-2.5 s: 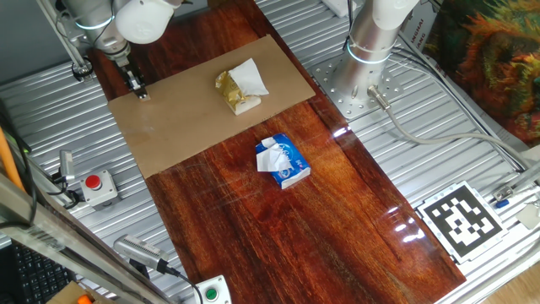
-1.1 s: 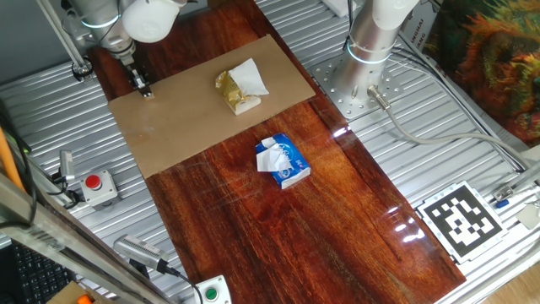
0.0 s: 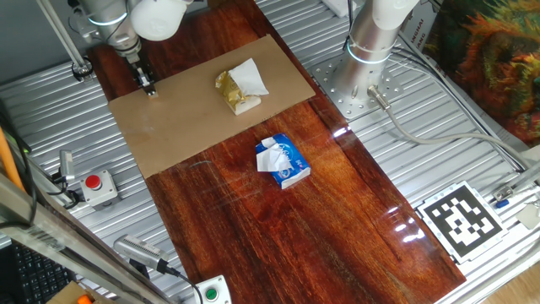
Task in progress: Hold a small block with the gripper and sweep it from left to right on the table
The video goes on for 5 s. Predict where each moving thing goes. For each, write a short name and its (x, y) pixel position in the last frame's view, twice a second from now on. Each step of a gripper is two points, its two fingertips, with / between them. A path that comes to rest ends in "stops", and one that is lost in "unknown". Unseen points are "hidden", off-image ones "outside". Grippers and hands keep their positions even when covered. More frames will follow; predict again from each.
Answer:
small wooden block: (150, 91) (150, 91) (150, 91) (153, 90) (156, 88) (159, 87) (161, 86) (163, 85) (165, 85) (167, 85) (170, 84)
robot gripper: (152, 94)/(147, 86) (152, 94)/(147, 86) (152, 94)/(147, 86) (155, 92)/(150, 85) (157, 91)/(152, 83) (160, 89)/(155, 82) (163, 89)/(157, 81) (165, 88)/(160, 80) (167, 88)/(162, 80) (169, 87)/(164, 79) (172, 86)/(167, 79)

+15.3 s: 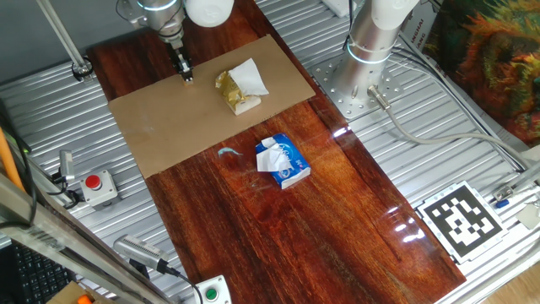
robot gripper: (189, 80)/(184, 73) (192, 80)/(187, 72) (194, 79)/(189, 72) (196, 79)/(191, 71) (198, 78)/(193, 70) stops

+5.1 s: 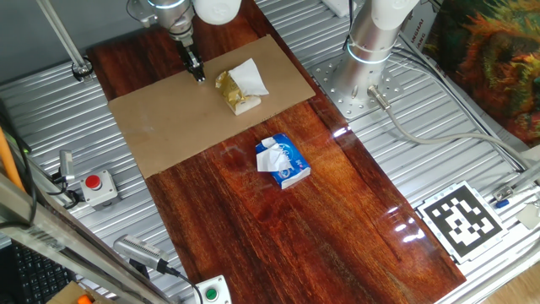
robot gripper: (202, 80)/(192, 68) (203, 83)/(191, 64) (202, 80)/(189, 62) (197, 78)/(184, 60) (194, 77)/(181, 58) (194, 77)/(181, 58) (194, 77)/(181, 58) (190, 77)/(177, 58) (179, 76)/(167, 58) (169, 75)/(157, 57) (167, 75)/(156, 57)

